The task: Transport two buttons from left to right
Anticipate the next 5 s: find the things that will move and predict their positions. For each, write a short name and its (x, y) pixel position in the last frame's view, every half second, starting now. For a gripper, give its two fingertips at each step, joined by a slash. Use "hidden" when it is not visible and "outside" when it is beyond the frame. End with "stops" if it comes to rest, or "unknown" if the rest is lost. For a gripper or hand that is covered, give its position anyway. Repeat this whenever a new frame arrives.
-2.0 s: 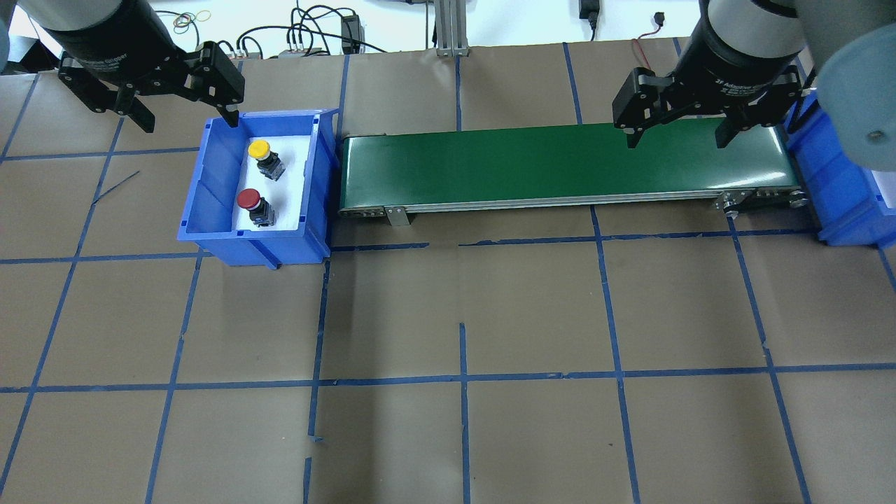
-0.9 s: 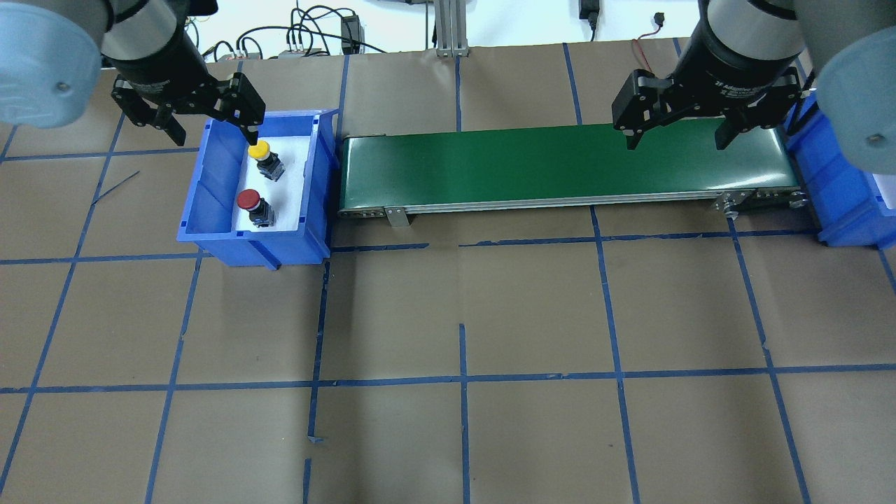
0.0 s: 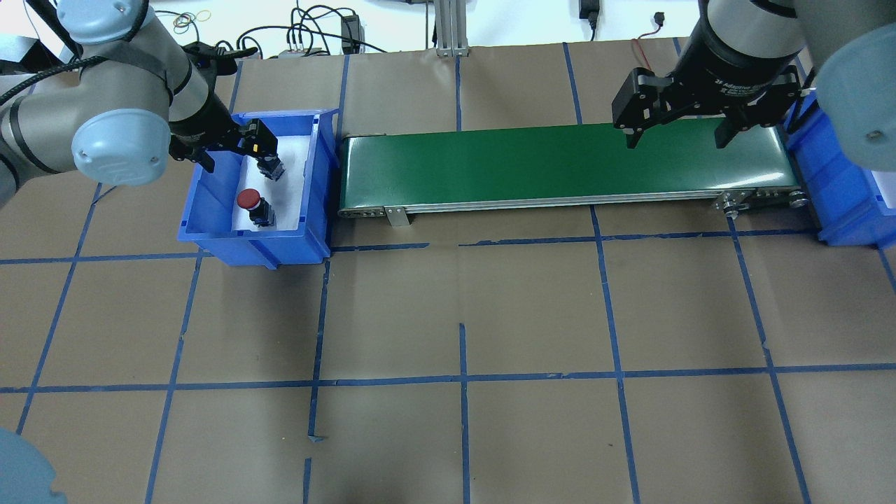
red push button: (255, 207) (255, 207) (255, 207) (255, 207) (255, 207) (255, 207) (256, 207) (247, 172) (251, 147) (332, 144) (385, 160)
robot's left gripper: (214, 167)/(268, 165) (219, 179)/(271, 176) (227, 196)/(278, 194) (231, 211)/(281, 209) (231, 206)/(280, 204) (231, 200)/(278, 198) (239, 195)/(269, 194) (214, 153)/(238, 153) (235, 137)/(261, 134) (320, 134)/(345, 127) (369, 149)/(391, 142)

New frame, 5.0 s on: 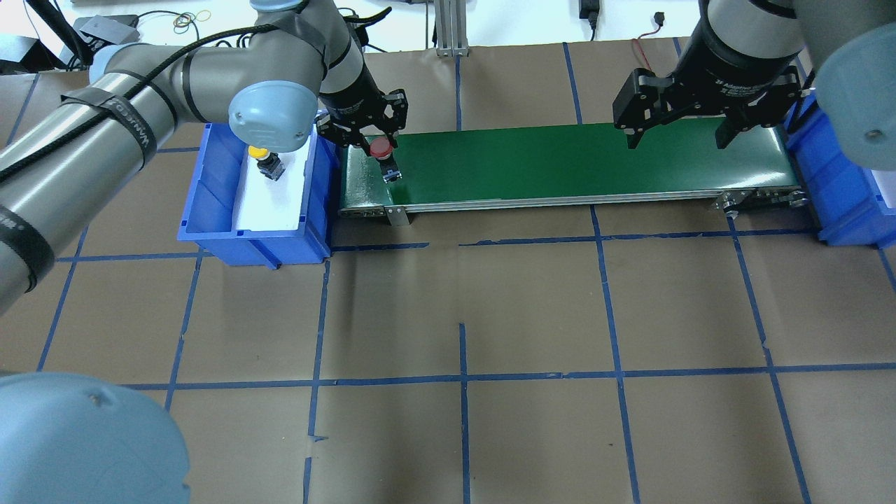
red push button: (385, 160) (395, 152) (396, 154) (402, 156) (407, 157) (414, 156) (422, 155) (429, 155) (437, 154) (445, 154) (452, 154)
robot's left gripper: (369, 149)/(391, 142) (379, 141)/(401, 134) (379, 144)/(400, 136) (371, 143)/(401, 133) (353, 135)/(403, 121) (283, 101)/(336, 93) (233, 105)/(286, 101) (230, 123)/(280, 120) (236, 141)/(284, 138) (240, 148)/(287, 145) (239, 148)/(286, 146)

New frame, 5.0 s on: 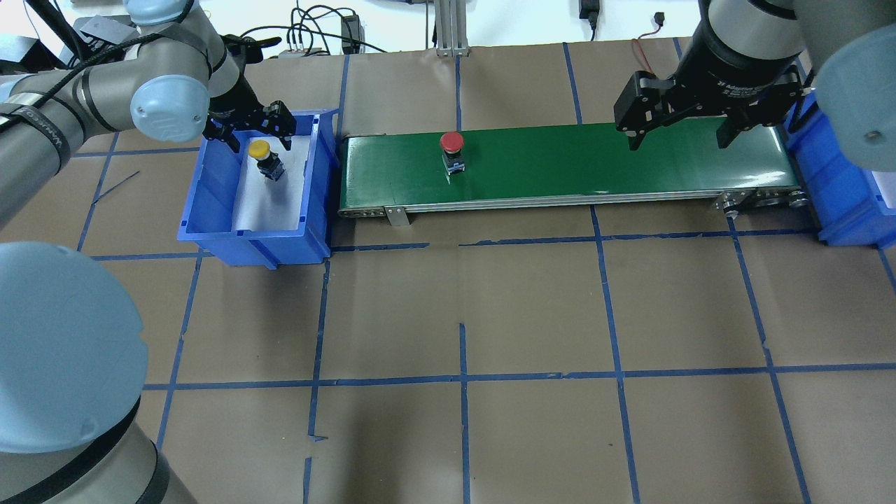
red push button: (452, 154) (460, 153) (469, 153) (478, 152) (486, 151) (494, 151) (502, 150) (510, 150) (518, 150) (526, 150) (534, 148)
yellow push button: (266, 158) (266, 158) (266, 158) (257, 149) (262, 133) (310, 123) (367, 141) (393, 153) (400, 155) (409, 155) (417, 155)
robot's left gripper: (239, 148)/(286, 146) (237, 149)/(283, 146) (243, 148)/(280, 146) (246, 141)/(266, 139) (227, 118)/(251, 115) (285, 108)/(311, 104) (365, 135)/(388, 131) (379, 143)/(401, 138) (371, 140)/(411, 133) (355, 122)/(407, 114) (271, 119)/(328, 119)
robot's right gripper: (635, 143)/(716, 142) (644, 141)/(724, 139) (701, 105)/(781, 101) (711, 57)/(784, 50) (689, 77)/(751, 71) (679, 121)/(732, 114) (692, 123)/(738, 107) (712, 131)/(746, 103) (728, 138)/(742, 100) (739, 148)/(732, 108) (742, 144)/(727, 103)

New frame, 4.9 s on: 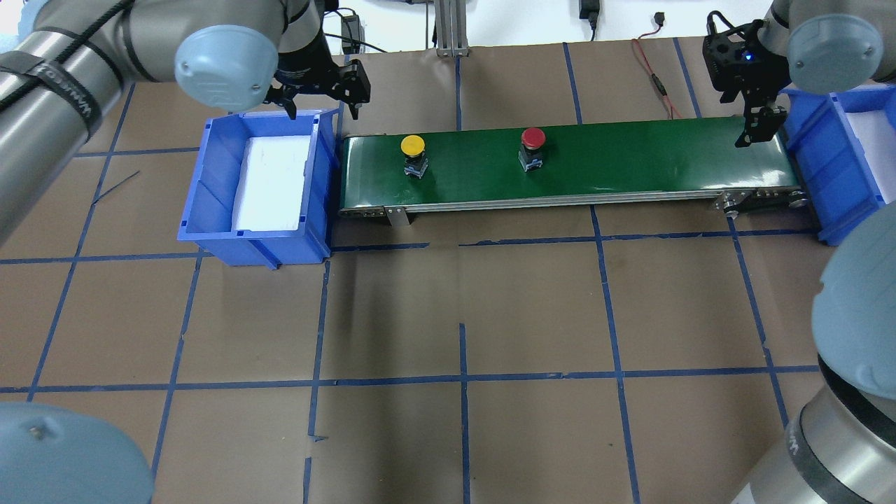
red push button: (532, 148) (539, 148) (547, 147) (556, 147) (564, 147) (573, 147) (580, 146) (587, 146) (595, 146) (604, 146) (612, 145)
yellow push button: (414, 155) (422, 155) (428, 155) (438, 154) (446, 154) (454, 154) (462, 154) (469, 153) (478, 153) (485, 153) (493, 153)
robot's left gripper: (298, 115)/(355, 114) (225, 122)/(285, 123) (219, 133)/(280, 133) (205, 151)/(269, 152) (176, 153)/(246, 156) (171, 150)/(240, 160) (164, 136)/(233, 151) (166, 82)/(233, 96) (200, 63)/(260, 74) (214, 44)/(273, 53) (219, 35)/(277, 44)
robot's right gripper: (742, 145)/(729, 104) (729, 146)/(713, 104) (720, 154)/(706, 112) stops

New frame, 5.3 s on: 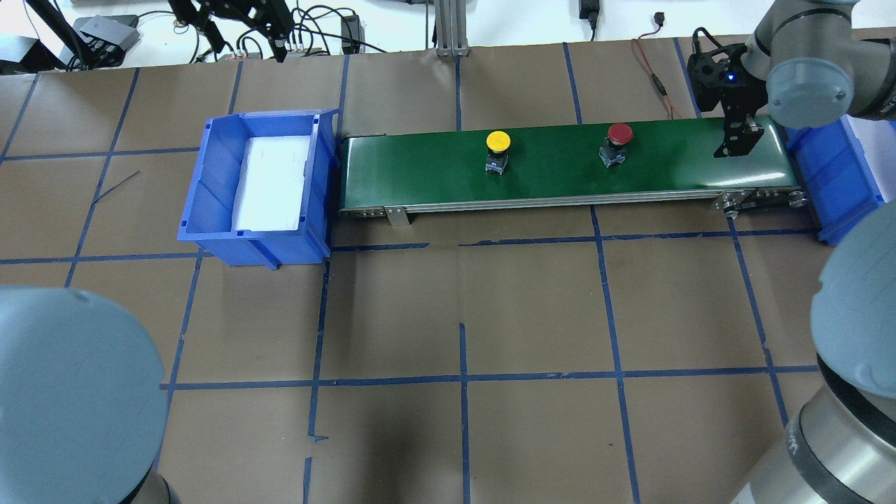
red push button: (616, 144) (625, 144) (632, 144) (641, 143) (649, 143) (657, 143) (666, 141) (675, 141) (683, 141) (690, 141) (697, 140)
yellow push button: (497, 153) (506, 151) (513, 151) (522, 150) (530, 150) (538, 150) (547, 150) (555, 148) (562, 148) (571, 148) (579, 147)
robot's left gripper: (221, 52)/(279, 60) (218, 127)/(278, 136) (218, 130)/(278, 139) (223, 119)/(283, 130) (222, 119)/(283, 131) (210, 135)/(272, 149) (223, 176)/(281, 189) (244, 176)/(299, 188) (241, 173)/(296, 185) (216, 157)/(272, 163) (206, 150)/(259, 149)
robot's right gripper: (720, 154)/(708, 112) (720, 154)/(708, 112) (721, 154)/(708, 112) (722, 153)/(710, 110) (722, 151)/(711, 108) (722, 149)/(711, 107) (720, 146)/(709, 104) (716, 148)/(705, 106) (708, 156)/(697, 114) (704, 161)/(694, 120) (703, 162)/(694, 121)

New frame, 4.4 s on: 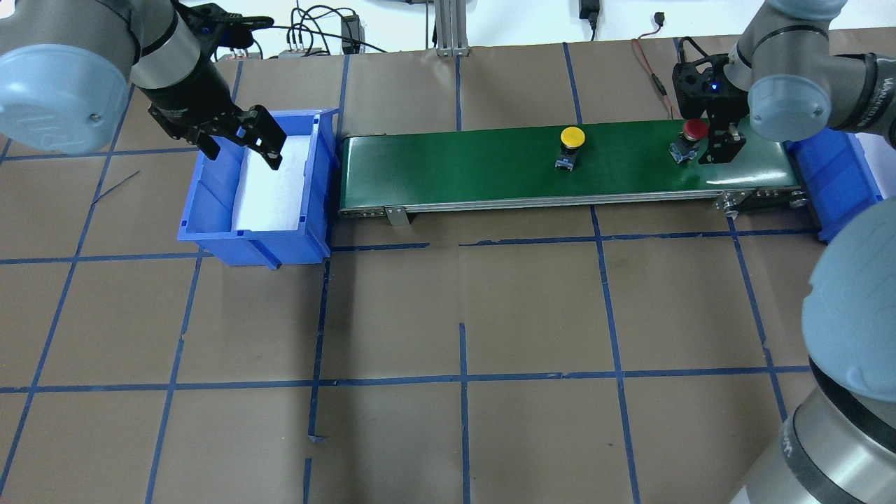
red push button: (689, 141) (696, 141) (704, 139) (711, 135) (796, 106) (881, 78) hidden (895, 153) (895, 162) stops
yellow push button: (570, 148) (578, 148) (586, 147) (595, 147) (603, 146) (612, 146) (620, 145) (627, 144) (635, 144) (644, 144) (652, 143)
robot's left gripper: (220, 156)/(276, 164) (206, 150)/(260, 149) (211, 159)/(263, 158) (230, 197)/(280, 195) (233, 203)/(282, 201) (235, 208)/(284, 206) (239, 220)/(288, 217) (241, 228)/(289, 226) (245, 238)/(293, 236) (235, 215)/(284, 213) (215, 157)/(269, 157)
robot's right gripper: (705, 161)/(695, 119) (703, 162)/(693, 121) (703, 161)/(694, 124) (708, 154)/(703, 135) (751, 118)/(746, 97) (881, 109)/(876, 86) outside outside outside/(887, 162) outside/(895, 142) outside

